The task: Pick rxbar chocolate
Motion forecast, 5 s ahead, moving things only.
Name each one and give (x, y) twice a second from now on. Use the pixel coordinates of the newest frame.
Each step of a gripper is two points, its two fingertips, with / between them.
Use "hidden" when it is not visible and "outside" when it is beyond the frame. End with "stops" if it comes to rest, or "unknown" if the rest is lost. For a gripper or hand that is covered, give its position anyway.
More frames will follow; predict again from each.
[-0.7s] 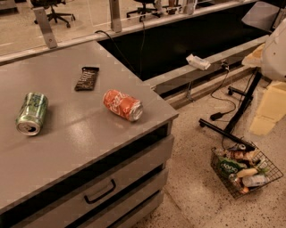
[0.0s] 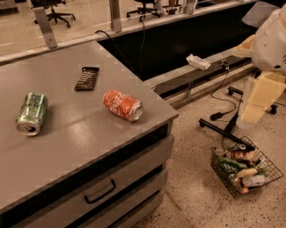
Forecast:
robot gripper: (229, 53)/(241, 127) (201, 38)/(224, 107) (173, 23)/(206, 86) (153, 13)/(194, 72) (150, 13)/(194, 72) (130, 12)/(178, 66) (108, 17)/(161, 59) (87, 25)/(145, 55) (75, 35)/(132, 58) (66, 46)/(123, 61) (62, 55)/(119, 65)

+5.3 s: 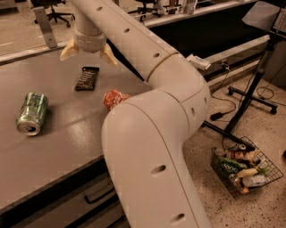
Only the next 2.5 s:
robot gripper: (61, 60)/(117, 67) (65, 68)/(113, 74) (73, 76)/(106, 79) (73, 77)/(106, 79) (77, 79)/(106, 79) (77, 79)/(97, 79)

